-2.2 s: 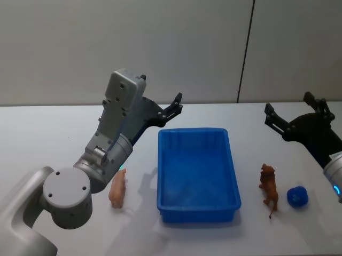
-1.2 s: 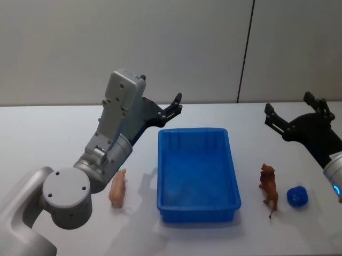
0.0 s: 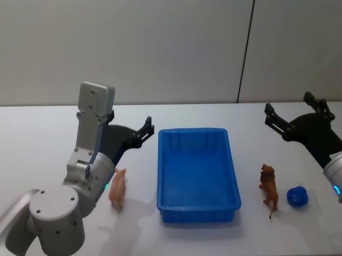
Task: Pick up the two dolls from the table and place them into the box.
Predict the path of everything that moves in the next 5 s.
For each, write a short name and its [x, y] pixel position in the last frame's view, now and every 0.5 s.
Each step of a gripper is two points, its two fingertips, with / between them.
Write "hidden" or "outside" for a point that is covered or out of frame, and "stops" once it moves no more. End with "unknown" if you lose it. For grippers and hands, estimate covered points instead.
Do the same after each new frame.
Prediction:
pink toy pig: [118, 188] [118, 188] [118, 188] [118, 188] [117, 188] [117, 187] [116, 186] [120, 167] [128, 140] [154, 122] [175, 121]
robot's left gripper: [111, 113]/[146, 120] [105, 136]/[139, 141] [103, 154]/[135, 159] [103, 165]/[134, 170] [103, 176]/[133, 181] [106, 185]/[130, 188] [110, 188]/[122, 190] [109, 173]/[120, 175] [122, 141]/[134, 145] [147, 118]/[159, 123] [176, 110]/[187, 117]

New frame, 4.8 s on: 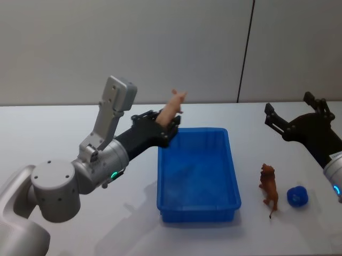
pink toy pig: [169, 111] [184, 135] [199, 158] [214, 182] stops
robot's left gripper: [166, 111]/[177, 118] [189, 109]/[206, 123] [183, 106]/[208, 126] [160, 100]/[187, 118] [131, 93]/[162, 109] [118, 91]/[150, 105] [114, 90]/[146, 104] stops
robot's right gripper: [269, 108]/[306, 97] [269, 108]/[306, 97] [269, 108]/[306, 97] [269, 108]/[306, 97] [271, 108]/[308, 98] [287, 117]/[323, 110] [301, 142]/[337, 138] [304, 173]/[339, 169] [300, 192]/[333, 187] [296, 198]/[328, 192] [292, 200]/[323, 193]

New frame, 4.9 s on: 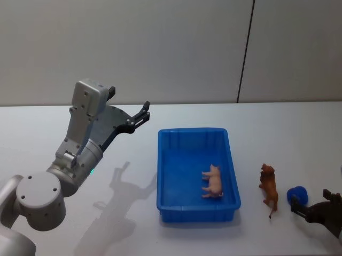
round blue toy: [297, 197] [297, 197] [297, 194] [296, 182] [291, 157] [257, 155] [224, 154] [198, 158] [189, 166] stops
robot's right gripper: [293, 200]/[324, 193] [290, 197]/[315, 190] [291, 197]/[306, 193] [291, 183]/[303, 180] [293, 150]/[301, 147] [271, 128]/[278, 125] [234, 129]/[239, 126] [199, 149]/[213, 138] [201, 149]/[226, 132] [227, 146]/[256, 132] [254, 162]/[285, 152]

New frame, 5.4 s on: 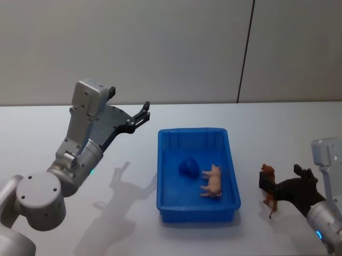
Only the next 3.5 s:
brown toy lion: [269, 188] [269, 188] [269, 188] [269, 187] [268, 181] [262, 160] [240, 148] [209, 179]
robot's right gripper: [263, 176]/[295, 169] [264, 187]/[295, 181] [259, 192]/[289, 186] [260, 193]/[279, 189] [265, 190]/[274, 188] [260, 169]/[269, 166] [239, 148]/[248, 143] [204, 144]/[219, 133]

